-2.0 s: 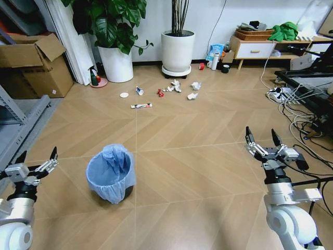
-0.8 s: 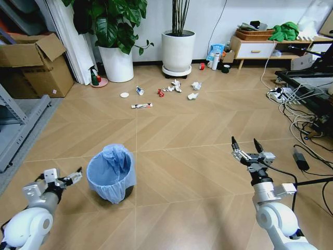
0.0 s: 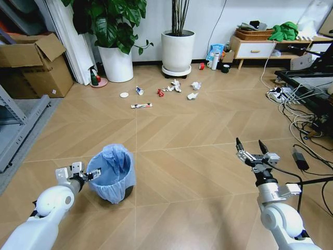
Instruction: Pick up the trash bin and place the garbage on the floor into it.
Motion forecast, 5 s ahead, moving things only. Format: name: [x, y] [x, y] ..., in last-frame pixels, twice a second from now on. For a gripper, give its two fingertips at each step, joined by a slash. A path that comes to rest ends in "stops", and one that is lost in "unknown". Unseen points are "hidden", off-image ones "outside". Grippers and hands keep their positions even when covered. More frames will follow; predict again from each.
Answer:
trash bin with blue liner: [111, 173] [111, 173] [108, 166] [99, 151] [93, 151] [95, 152] [96, 153] stops
long printed wrapper tube: [142, 106] [142, 106] [141, 106] [141, 106] [141, 108] [142, 112] [144, 116] [149, 121] [154, 126] [158, 133] [163, 146]
round white lid: [124, 95] [124, 95] [124, 95] [124, 95] [124, 97] [124, 101] [125, 104] [129, 108] [133, 111] [136, 117] [138, 127]
small blue and white carton: [139, 91] [139, 91] [139, 91] [139, 91] [139, 93] [140, 96] [142, 99] [146, 102] [150, 106] [153, 112] [156, 121]
robot's left gripper: [84, 172]/[100, 169] [90, 172]/[96, 171] [93, 173]/[94, 173] [68, 153]/[68, 153] [69, 152]/[69, 152] [72, 153]/[72, 152] [72, 153]/[72, 153] [72, 153]/[72, 153] stops
robot's right gripper: [258, 141]/[239, 139] [262, 142]/[243, 140] [265, 141]/[245, 140] [265, 154]/[244, 152] [267, 156]/[246, 155] [269, 155]/[247, 154] stops

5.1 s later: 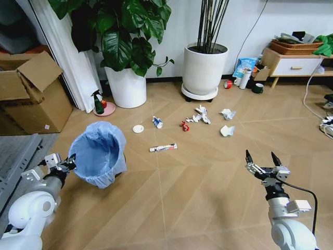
long printed wrapper tube: [163, 148] [176, 164] [188, 180] [200, 195] [202, 202] [204, 208] [206, 211] [206, 211] [206, 211] [205, 213] [204, 216]
round white lid: [138, 129] [147, 141] [155, 153] [164, 166] [165, 170] [165, 175] [166, 178] stops
small blue and white carton: [157, 122] [167, 134] [177, 145] [186, 156] [188, 160] [189, 164] stops
robot's right gripper: [270, 153]/[248, 152] [271, 152]/[249, 151] [270, 152]/[248, 151] [267, 151]/[246, 151] [246, 165]/[227, 167] [232, 193]/[219, 203] [219, 197]/[216, 213] [217, 199]/[217, 216] [216, 203]/[216, 220] [211, 206]/[211, 217] [209, 216]/[209, 217]

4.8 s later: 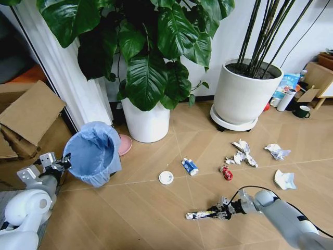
trash bin with blue liner: [93, 154] [93, 155] [101, 159] [111, 168] [112, 167] [109, 165] [106, 163] [106, 163] [106, 165] stops
long printed wrapper tube: [204, 214] [204, 218] [193, 183] [146, 136] [115, 154] [113, 168] [119, 171] stops
robot's left gripper: [69, 155]/[69, 155] [68, 155]/[68, 155] [79, 159]/[79, 159] [89, 164]/[89, 164] [91, 163]/[91, 163] [87, 161]/[87, 161] [83, 159]/[83, 159] [84, 160]/[84, 160] [83, 161]/[83, 161] stops
robot's right gripper: [209, 211]/[209, 216] [209, 222]/[209, 222] [195, 182]/[195, 182] [151, 141]/[151, 141] [108, 149]/[108, 149] [117, 144]/[113, 154] [160, 151]/[152, 160] [167, 168]/[156, 173] [164, 172]/[154, 179] [175, 172]/[168, 181] [172, 183]/[166, 194]

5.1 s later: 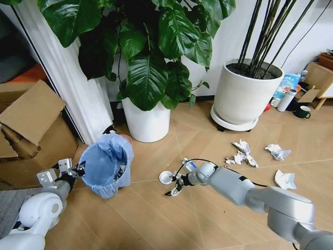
round white lid: [166, 178] [165, 176] [164, 176] [164, 176] [166, 175] [165, 177] [159, 171] [133, 140] [109, 139] [103, 154] [107, 164]
robot's right gripper: [171, 182]/[166, 194] [169, 181]/[163, 193] [165, 177]/[159, 188] [165, 177]/[159, 188] [165, 181]/[160, 189] [165, 184]/[163, 186] [159, 179]/[159, 179] [135, 138]/[135, 138] [99, 141]/[99, 141] [104, 159]/[103, 163] [116, 154]/[112, 165]

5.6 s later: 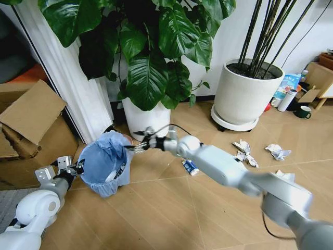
trash bin with blue liner: [106, 164] [104, 167] [103, 169] stops
long printed wrapper tube: [118, 173] [116, 176] [116, 178] [118, 179] [119, 179] [119, 179] [119, 178] [119, 179] [118, 178] [118, 180] [117, 181]
round white lid: [111, 177] [109, 179] [109, 182] [111, 182] [112, 182] [112, 183] [112, 182] [112, 182] [111, 182] [111, 183] [110, 184]
small blue and white carton: [190, 167] [190, 167] [190, 167] [189, 168] [189, 172] [189, 179] [180, 183] [170, 190] [161, 200] stops
robot's left gripper: [84, 160]/[84, 160] [80, 164]/[80, 163] [80, 165]/[80, 165] [83, 167]/[83, 167] [84, 167]/[84, 167] [84, 167]/[84, 167] [84, 166]/[84, 166] [84, 166]/[84, 166] [83, 166]/[83, 166] stops
robot's right gripper: [130, 135]/[122, 147] [199, 141]/[188, 146] [242, 163]/[228, 165] [247, 170]/[233, 172] [246, 172]/[232, 174] [246, 172]/[232, 174] [244, 171]/[231, 173] [238, 172]/[225, 175] [219, 169]/[207, 176] [183, 178]/[173, 187] [171, 183]/[161, 193]

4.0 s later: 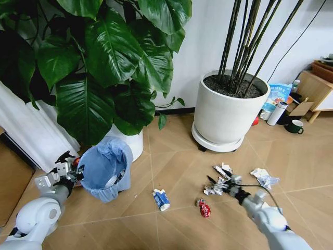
trash bin with blue liner: [106, 169] [105, 170] [105, 171] [105, 171] [104, 170] [104, 171] [109, 176] [115, 182] [119, 183] [119, 181] [119, 179]
long printed wrapper tube: [118, 178] [118, 180] [117, 181] [117, 181] [116, 180] [117, 180] [120, 187] [125, 195] [130, 195] [130, 192] [129, 190]
round white lid: [111, 182] [111, 183] [110, 184] [110, 184] [109, 183] [110, 184] [112, 190] [117, 196] [121, 196] [121, 194] [121, 192]
small blue and white carton: [161, 200] [162, 200] [162, 199] [161, 200] [159, 201] [159, 194] [161, 169] [152, 152] [125, 161] [123, 168] [122, 174]
robot's left gripper: [83, 166]/[83, 166] [83, 168]/[83, 168] [81, 168]/[82, 167] [82, 168]/[83, 168] [81, 167]/[81, 167] [81, 167]/[81, 167] [85, 171]/[85, 171] [95, 175]/[95, 175] [99, 173]/[99, 173] [100, 171]/[100, 171] [97, 171]/[97, 171]
robot's right gripper: [219, 169]/[207, 176] [183, 178]/[173, 187] [171, 183]/[161, 193] [168, 193]/[159, 203] [162, 198]/[156, 203] [160, 199]/[159, 200] [166, 167]/[165, 168] [153, 144]/[153, 145] [127, 162]/[127, 163] [131, 156]/[127, 166] [157, 144]/[149, 158]

